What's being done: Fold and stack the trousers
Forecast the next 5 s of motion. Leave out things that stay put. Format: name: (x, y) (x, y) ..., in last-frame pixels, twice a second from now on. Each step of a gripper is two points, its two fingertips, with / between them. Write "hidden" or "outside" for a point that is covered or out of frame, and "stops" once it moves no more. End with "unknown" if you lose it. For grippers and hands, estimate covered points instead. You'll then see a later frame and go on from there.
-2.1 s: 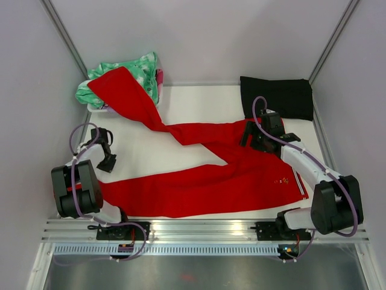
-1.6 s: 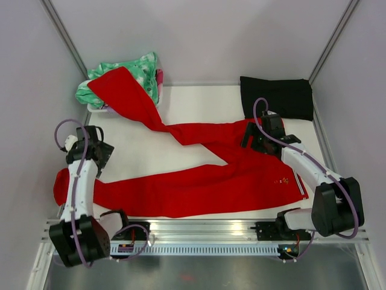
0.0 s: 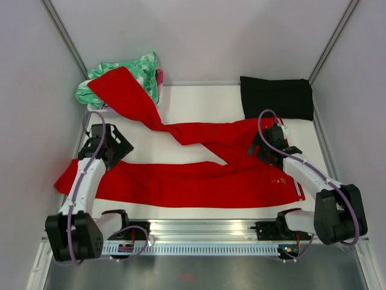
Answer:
red trousers: (194, 161) (197, 160) (199, 160) (202, 161) (202, 161) (202, 161) (202, 161) (207, 166) stops
robot's left gripper: (117, 162)/(131, 149) (124, 150)/(139, 140) (128, 142)/(143, 131) (151, 106)/(166, 96) (149, 108)/(160, 99) (151, 97)/(156, 93) (154, 93)/(154, 93) (134, 114)/(134, 114) (132, 165)/(138, 153) (96, 153)/(103, 134) (105, 172)/(111, 161)
robot's right gripper: (250, 152)/(268, 160) (266, 154)/(278, 169) (291, 150)/(299, 167) (280, 145)/(294, 159) (272, 144)/(287, 156) (271, 144)/(286, 156) (270, 144)/(285, 156) (267, 144)/(282, 156) (259, 145)/(274, 154) (258, 145)/(273, 155) (256, 148)/(271, 158)

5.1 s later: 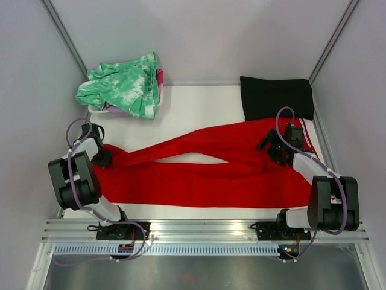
red trousers: (209, 168) (207, 164) (205, 158) (204, 158) (202, 161) (197, 167) stops
robot's left gripper: (107, 167)/(110, 163) (99, 144)/(99, 144) (90, 148)/(101, 133) (91, 178)/(93, 162) (89, 172)/(89, 172) (78, 196)/(78, 193) (76, 163)/(79, 145) (104, 150)/(108, 142) (98, 144)/(100, 142) (90, 144)/(98, 135) (87, 159)/(99, 146)
robot's right gripper: (256, 148)/(271, 158) (258, 143)/(273, 153) (256, 145)/(271, 155) (246, 144)/(262, 152) (243, 142)/(259, 150) (243, 132)/(258, 141) (246, 125)/(263, 134) (270, 138)/(286, 150) (272, 139)/(288, 151) (271, 140)/(287, 152) (266, 138)/(281, 149)

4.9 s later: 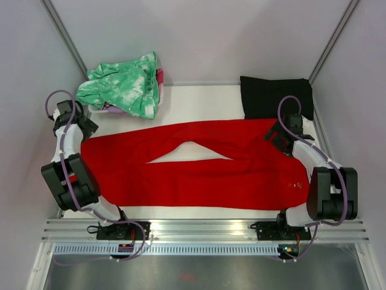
robot's left gripper: (80, 147)/(93, 133) (95, 162)/(101, 156) (95, 153)/(95, 153) (91, 143)/(91, 143) (85, 130)/(97, 119) (112, 140)/(128, 129) (131, 137)/(149, 131) (126, 143)/(141, 133) (139, 148)/(148, 136) (156, 151)/(167, 144) (175, 158)/(183, 151)
robot's right gripper: (267, 139)/(283, 151) (266, 135)/(281, 146) (268, 134)/(283, 146) (269, 136)/(285, 148) (268, 138)/(284, 148) (268, 121)/(285, 132) (267, 119)/(283, 129) (263, 141)/(278, 152) (248, 144)/(263, 154) (242, 155)/(258, 162) (244, 156)/(259, 162)

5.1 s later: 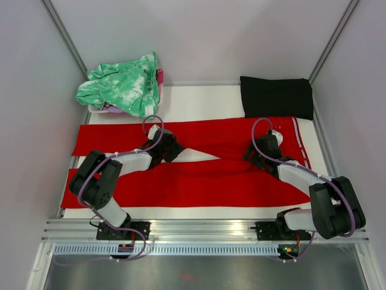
robot's left gripper: (177, 155)/(184, 148) (178, 149)/(178, 148) (169, 156)/(169, 156) (145, 160)/(153, 149) (146, 152)/(150, 145) (149, 150)/(149, 150) (134, 161)/(145, 155) (108, 165)/(119, 149) (115, 167)/(127, 151) (114, 172)/(126, 156) (97, 190)/(103, 170)
robot's right gripper: (244, 156)/(259, 163) (243, 158)/(259, 165) (246, 162)/(261, 169) (243, 160)/(259, 164) (239, 154)/(255, 158) (239, 153)/(256, 157) (240, 152)/(258, 156) (290, 141)/(303, 157) (310, 179)/(315, 200) (304, 188)/(308, 208) (307, 196)/(307, 196)

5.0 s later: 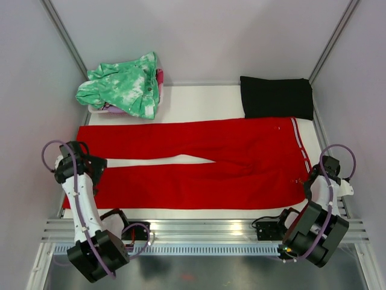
red trousers: (192, 164) (193, 164) (194, 163) (196, 161) (197, 157) (198, 143) (200, 136) (198, 136) (197, 139) stops
robot's left gripper: (98, 189)/(105, 168) (90, 212)/(85, 193) (84, 213)/(79, 196) (80, 204)/(80, 204) (72, 179)/(72, 179) (64, 150)/(64, 150) (65, 149)/(65, 149) (57, 149)/(57, 149) (48, 147)/(48, 147) (62, 152)/(62, 152) (67, 135)/(67, 135)
robot's right gripper: (307, 196)/(307, 196) (308, 194)/(308, 194) (308, 193)/(308, 193) (308, 193)/(308, 193) (310, 180)/(310, 180) (315, 137)/(315, 137) (298, 110)/(298, 110) (298, 109)/(298, 109) (311, 116)/(311, 116) (300, 122)/(300, 122) (291, 112)/(291, 112)

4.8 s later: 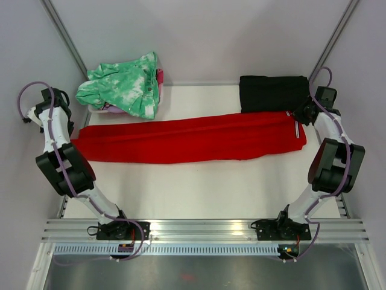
red trousers: (194, 140) (196, 138) (195, 138) (193, 139) (193, 139) (196, 145) (199, 148) (203, 149) (208, 151) stops
robot's left gripper: (65, 142)/(65, 142) (72, 138)/(72, 138) (75, 135)/(87, 120) (130, 134)/(130, 134) (148, 146)/(148, 146) (156, 150)/(156, 150) (151, 137)/(151, 137) (136, 145)/(136, 145) (147, 157)/(147, 157) (124, 150)/(141, 140) (90, 139)/(104, 130)
robot's right gripper: (294, 116)/(294, 116) (287, 115)/(287, 115) (281, 101)/(297, 110) (271, 136)/(271, 136) (273, 142)/(273, 142) (292, 165)/(292, 165) (272, 134)/(272, 134) (259, 148)/(259, 148) (274, 155)/(274, 155) (262, 142)/(275, 147) (245, 126)/(262, 131)

